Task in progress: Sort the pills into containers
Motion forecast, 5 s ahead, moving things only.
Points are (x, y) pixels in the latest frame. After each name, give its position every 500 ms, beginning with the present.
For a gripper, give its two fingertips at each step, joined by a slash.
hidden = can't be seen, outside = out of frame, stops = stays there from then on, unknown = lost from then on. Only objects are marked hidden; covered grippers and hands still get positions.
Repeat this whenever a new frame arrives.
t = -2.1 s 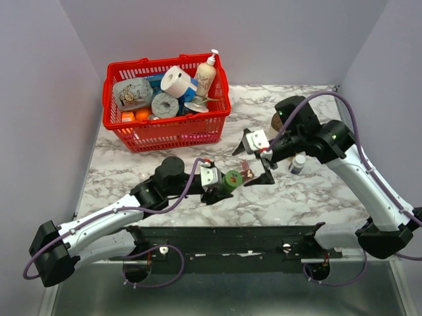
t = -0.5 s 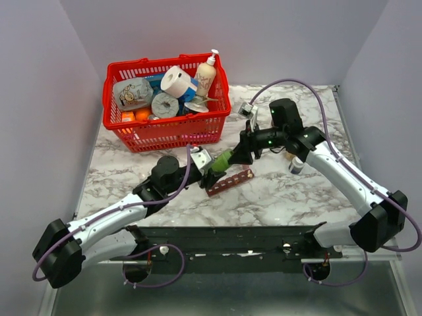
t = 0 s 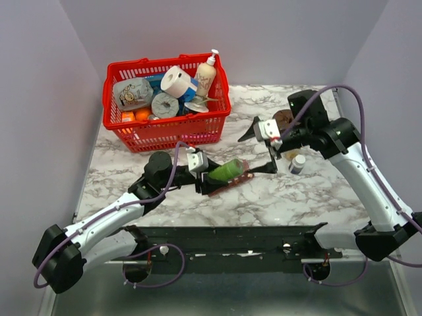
green pill bottle: (226, 172) (228, 179) (228, 176) (225, 174) (220, 163) (220, 155) (226, 169) (228, 172) (220, 163) (217, 160) (221, 171)
robot's left gripper: (226, 169)/(229, 182) (230, 177)/(230, 190) (230, 174)/(231, 187) (229, 174)/(230, 187) (223, 159)/(229, 171) (220, 150)/(227, 161) (230, 169)/(231, 182) (232, 173)/(233, 185) (221, 162)/(227, 173) (214, 157)/(222, 167) (224, 170)/(227, 183)
robot's right gripper: (246, 171)/(238, 142) (245, 193)/(231, 170) (242, 187)/(229, 160) (236, 182)/(229, 166) (221, 165)/(220, 152) (220, 146)/(221, 128) (238, 176)/(225, 149) (232, 179)/(224, 162) (221, 166)/(219, 154) (215, 160)/(220, 149) (241, 171)/(231, 143)

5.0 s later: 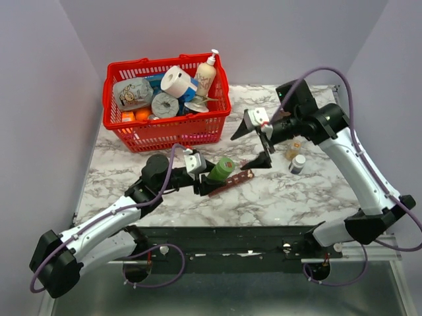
green pill bottle: (221, 171) (226, 178) (220, 170) (228, 173) (264, 162) (275, 156) stops
robot's left gripper: (223, 169)/(226, 182) (229, 177)/(229, 190) (222, 169)/(226, 181) (213, 156)/(224, 177) (201, 158)/(212, 180) (201, 162)/(211, 183) (201, 163)/(212, 183) (204, 168)/(213, 188) (220, 171)/(225, 189) (227, 178)/(232, 193) (226, 180)/(229, 190)
robot's right gripper: (240, 168)/(231, 140) (237, 192)/(223, 170) (222, 176)/(219, 162) (228, 174)/(228, 163) (265, 161)/(272, 152) (272, 155)/(280, 148) (273, 156)/(284, 146) (266, 149)/(279, 131) (252, 145)/(257, 140) (251, 146)/(255, 142) (250, 149)/(253, 147)

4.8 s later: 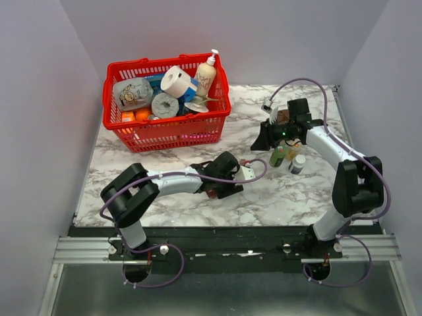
robot's right gripper: (251, 148)/(255, 145) (246, 152)/(248, 150) (243, 159)/(245, 158) (244, 160)/(245, 160) (244, 162)/(245, 162) (247, 170)/(248, 170) (253, 176)/(253, 176) (253, 177)/(253, 177) (251, 173)/(251, 173) (251, 169)/(251, 169) (252, 174)/(252, 174)

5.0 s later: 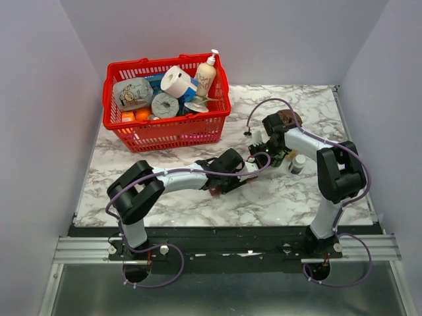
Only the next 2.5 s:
robot's left gripper: (229, 181)/(232, 189) (228, 180)/(232, 189) (227, 181)/(231, 191) (226, 181)/(231, 191) (221, 170)/(231, 188) (198, 142)/(216, 157)
robot's right gripper: (252, 174)/(252, 174) (250, 168)/(250, 168) (252, 174)/(252, 174) (252, 176)/(252, 176) (258, 159)/(258, 159) (280, 131)/(297, 118)

